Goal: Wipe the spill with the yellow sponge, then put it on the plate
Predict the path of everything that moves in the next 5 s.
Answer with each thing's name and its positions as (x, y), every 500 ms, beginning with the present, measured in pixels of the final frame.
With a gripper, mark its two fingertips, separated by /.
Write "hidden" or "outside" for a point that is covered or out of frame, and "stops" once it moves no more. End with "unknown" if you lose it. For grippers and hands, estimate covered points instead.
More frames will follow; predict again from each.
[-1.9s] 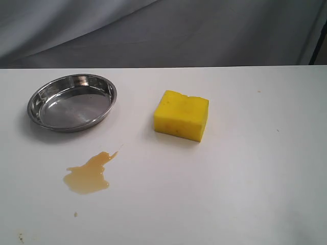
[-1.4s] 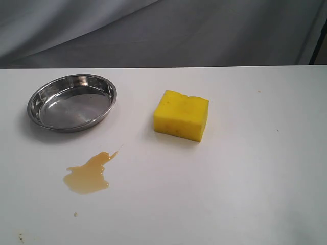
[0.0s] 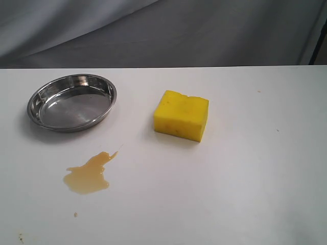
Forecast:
robot's left gripper: outside outside outside outside (175, 38)/(175, 38) (191, 42)/(191, 42) (191, 51)/(191, 51) (187, 59)/(187, 60) (182, 60)/(182, 60) (186, 97)/(186, 97) (188, 95)/(191, 98)

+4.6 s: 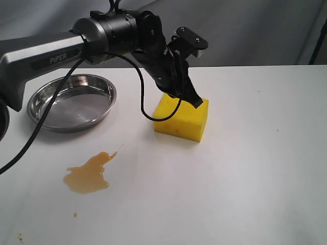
yellow sponge: (181, 115) (181, 115) (181, 115) (181, 115) (181, 115) (181, 115) (181, 115) (180, 116) (175, 113) (170, 101) (169, 114)
robot's left gripper: (188, 97)/(188, 97) (186, 92)/(194, 99) (178, 80)/(207, 103) (177, 93)/(205, 116) (181, 92)/(210, 113) (181, 96)/(211, 114) (181, 100)/(210, 118) (190, 109)/(197, 114) (184, 110)/(189, 114) (179, 89)/(184, 93) (179, 112)/(183, 115)

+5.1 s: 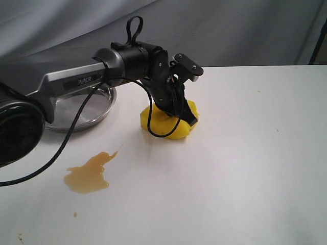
yellow sponge: (169, 118) (143, 130) (123, 142) (112, 151) (114, 144) (123, 128) (134, 109) (151, 119) (152, 128) (141, 137) (129, 149)
robot's left gripper: (179, 113)/(182, 116) (162, 126)/(166, 130) (127, 139)/(130, 143) (123, 147)/(126, 151) (113, 155)/(116, 159) (128, 129)/(132, 133) (140, 103)/(143, 107) (167, 111)/(170, 114) (162, 125)/(164, 129) (149, 139)/(151, 143) (135, 152)/(137, 156)

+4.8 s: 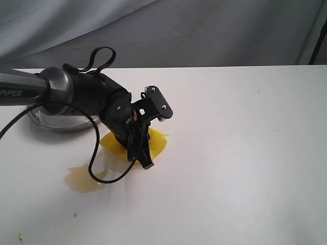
yellow sponge: (134, 144) (121, 157) (108, 165) (97, 158) (92, 168) (93, 173) (84, 172) (71, 173) (64, 174) (67, 173) (71, 173)
robot's left gripper: (142, 146)/(144, 150) (124, 164)/(126, 168) (122, 168)/(124, 172) (111, 150)/(114, 155) (103, 169)/(106, 173) (106, 174)/(108, 178) (97, 141)/(100, 144) (75, 143)/(78, 146) (81, 171)/(83, 173) (82, 174)/(85, 177) (84, 174)/(86, 177)

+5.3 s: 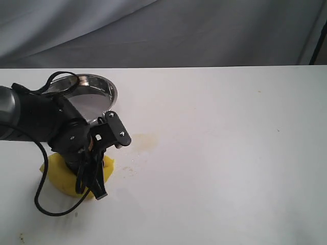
yellow sponge: (77, 173) (123, 159) (153, 135) (133, 123) (126, 134) (105, 161) (85, 188) (73, 213) (79, 215) (93, 203) (113, 166)
robot's left gripper: (95, 176)/(96, 179) (142, 162)/(144, 165) (166, 132)/(168, 134) (142, 123)/(144, 125) (134, 139)/(136, 141) (108, 169)/(110, 172) (97, 191)/(99, 194) (87, 215)/(89, 218) (97, 216)/(99, 220) (110, 197)/(112, 201) (124, 160)/(127, 163)

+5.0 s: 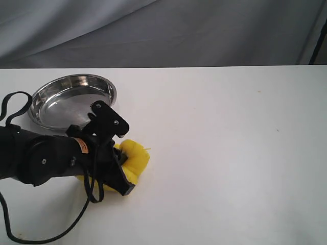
yellow sponge: (113, 166) (123, 131) (117, 164) (106, 183) (75, 176) (82, 160) (58, 187) (64, 205) (91, 189) (110, 165) (115, 130)
robot's left gripper: (124, 160)/(127, 163) (131, 124)/(134, 127) (125, 165)/(127, 168) (118, 185)/(119, 188) (77, 181)/(79, 185) (97, 148)/(100, 151) (73, 178)/(76, 181) (77, 205)/(79, 208) (94, 191)/(96, 195) (133, 167)/(135, 170) (133, 125)/(136, 128)

